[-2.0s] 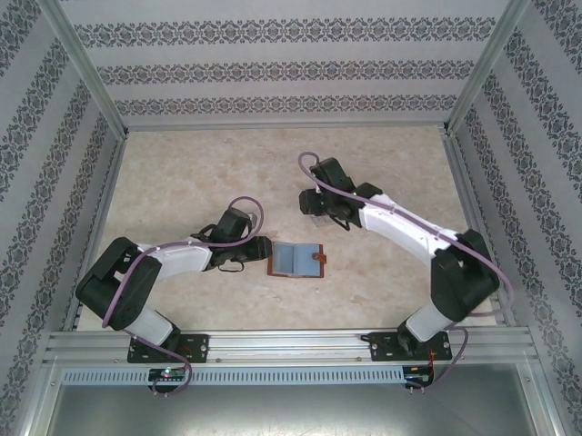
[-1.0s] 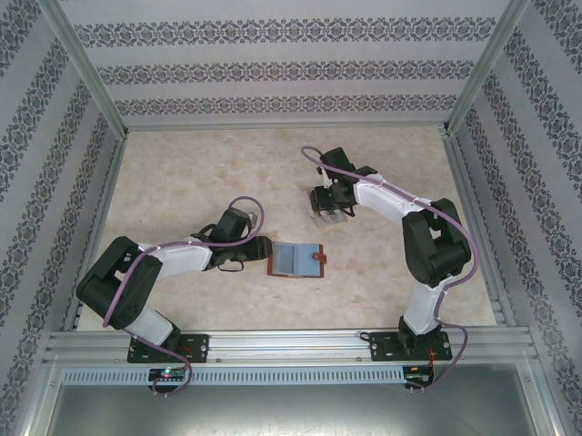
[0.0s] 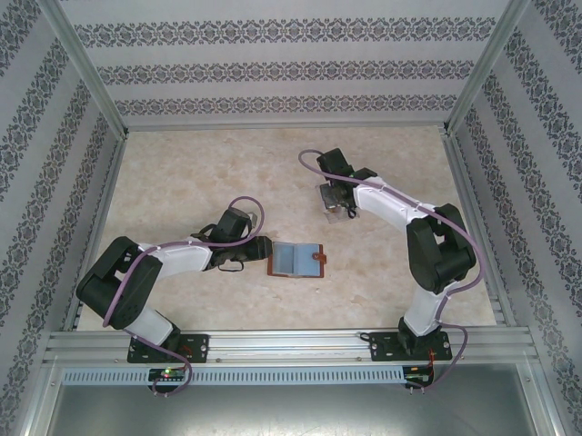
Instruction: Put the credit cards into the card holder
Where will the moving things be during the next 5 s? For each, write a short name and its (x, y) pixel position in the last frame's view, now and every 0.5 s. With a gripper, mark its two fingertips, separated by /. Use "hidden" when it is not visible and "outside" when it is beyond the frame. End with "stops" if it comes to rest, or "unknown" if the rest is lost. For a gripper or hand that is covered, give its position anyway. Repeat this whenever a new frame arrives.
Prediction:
pale pink patterned card: (337, 203) (327, 224) (317, 246) (306, 267) (303, 265) (301, 263) (298, 258) (290, 256) (289, 258) stops
robot's right gripper: (337, 195)/(340, 194) (335, 194)/(335, 194) (316, 244)/(316, 244) (311, 265)/(312, 265) (311, 259)/(312, 259) (308, 261)/(309, 261) (306, 257)/(307, 257) (298, 255)/(299, 255) (292, 253)/(296, 257) (302, 261)/(305, 262) (295, 261)/(296, 261)

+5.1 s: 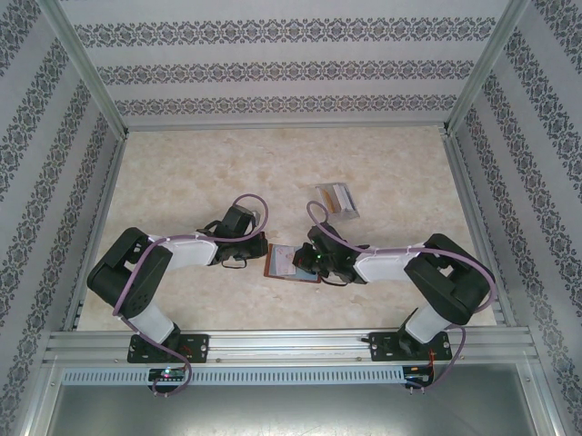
brown leather card holder: (294, 263) (294, 261) (294, 260) (296, 258) (298, 259) (298, 259) (298, 259) (299, 258) (300, 256) stops
robot's right gripper: (295, 261)/(296, 261) (297, 258)/(297, 259) (296, 258)/(297, 259) (293, 256)/(295, 257) (303, 256)/(315, 260) (310, 264)/(319, 267) (308, 261)/(312, 262) (302, 255)/(307, 257) (287, 249)/(293, 251) (278, 245)/(287, 250) (319, 209)/(334, 213)

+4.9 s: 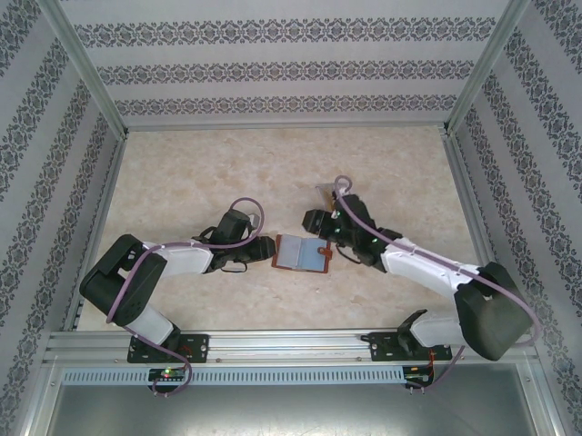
white card with black stripe: (342, 198) (342, 198) (343, 199) (343, 200) (337, 200) (336, 200) (337, 201) (338, 201) (338, 200) (322, 235) (310, 258)
robot's right gripper: (306, 218)/(318, 223) (342, 194)/(359, 196) (327, 196)/(340, 197) (328, 200)/(340, 201) (323, 198)/(330, 199) (330, 199)/(331, 199) (340, 202)/(341, 202) (340, 202)/(342, 202) (344, 194)/(345, 194) (324, 241)/(325, 241) (318, 260)/(319, 260)

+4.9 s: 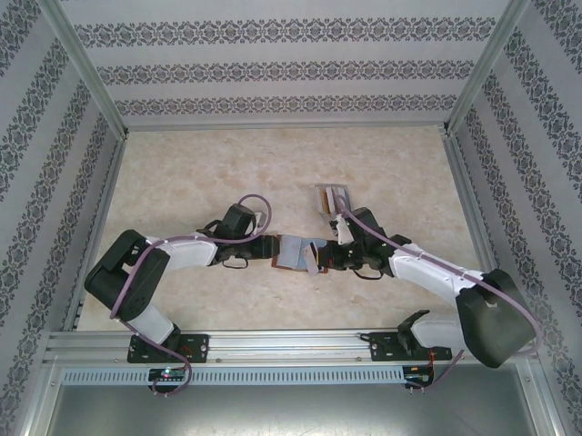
white card with black stripe: (311, 258) (307, 258) (306, 257) (299, 253) (292, 249) (292, 251) (294, 252) (296, 253) (284, 252) (293, 250) (300, 249)
robot's left gripper: (265, 250)/(279, 249) (266, 250)/(276, 249) (268, 249)/(274, 249) (271, 249)/(274, 249) (273, 249)/(274, 249) (273, 249)/(274, 249) (273, 249)/(274, 249) (274, 248)/(283, 248) (280, 252)/(290, 251) (283, 243)/(292, 243) (286, 247)/(287, 247)
robot's right gripper: (318, 260)/(318, 261) (314, 260)/(314, 261) (314, 260)/(314, 260) (309, 253)/(310, 254) (299, 252)/(300, 253) (289, 251)/(296, 256) (307, 251)/(318, 256) (328, 250)/(345, 251) (305, 257)/(313, 257) (306, 253)/(320, 253) (319, 245)/(335, 243)

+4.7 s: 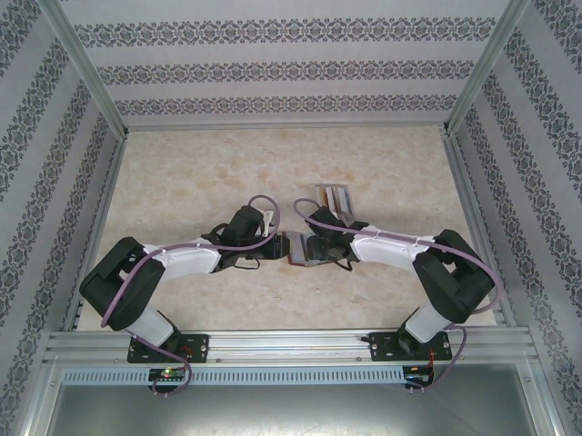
brown leather card holder: (310, 248) (311, 248) (311, 249) (308, 250) (299, 252) (290, 254) (289, 254) (287, 254) (286, 254) (288, 254) (292, 253)
robot's left gripper: (284, 247)/(290, 247) (285, 250)/(285, 250) (280, 252)/(286, 251) (274, 256)/(288, 255) (270, 252)/(284, 250) (278, 250)/(293, 248) (279, 250)/(295, 249) (277, 251)/(290, 249) (274, 253)/(289, 251) (273, 250)/(287, 249) (281, 245)/(295, 244)
robot's right gripper: (314, 250)/(328, 249) (326, 242)/(340, 239) (332, 236)/(343, 234) (332, 234)/(333, 234) (314, 247)/(315, 247) (306, 250)/(312, 251) (317, 240)/(324, 242) (307, 244)/(319, 247) (308, 246)/(316, 247) (313, 242)/(315, 242) (315, 243)/(315, 243)

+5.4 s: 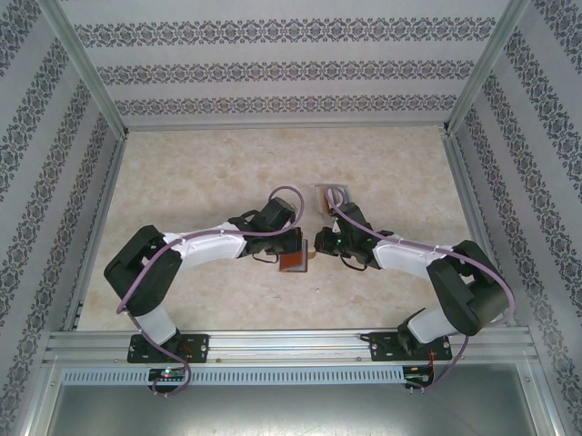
robot's left gripper: (299, 245)/(299, 245) (302, 250)/(302, 250) (289, 246)/(289, 246) (274, 251)/(277, 250) (275, 251)/(277, 251) (275, 251)/(276, 251) (276, 250)/(276, 250) (274, 247)/(275, 247) (243, 232)/(247, 231) (193, 214)/(227, 211) (180, 214)/(213, 218)
robot's right gripper: (316, 242)/(317, 242) (312, 243)/(313, 243) (296, 245)/(297, 245) (293, 243)/(294, 244) (288, 244)/(289, 244) (287, 246)/(287, 246) (286, 248)/(286, 248) (284, 250)/(286, 249) (289, 238)/(299, 234) (349, 213)/(384, 209) (382, 220)/(416, 221)

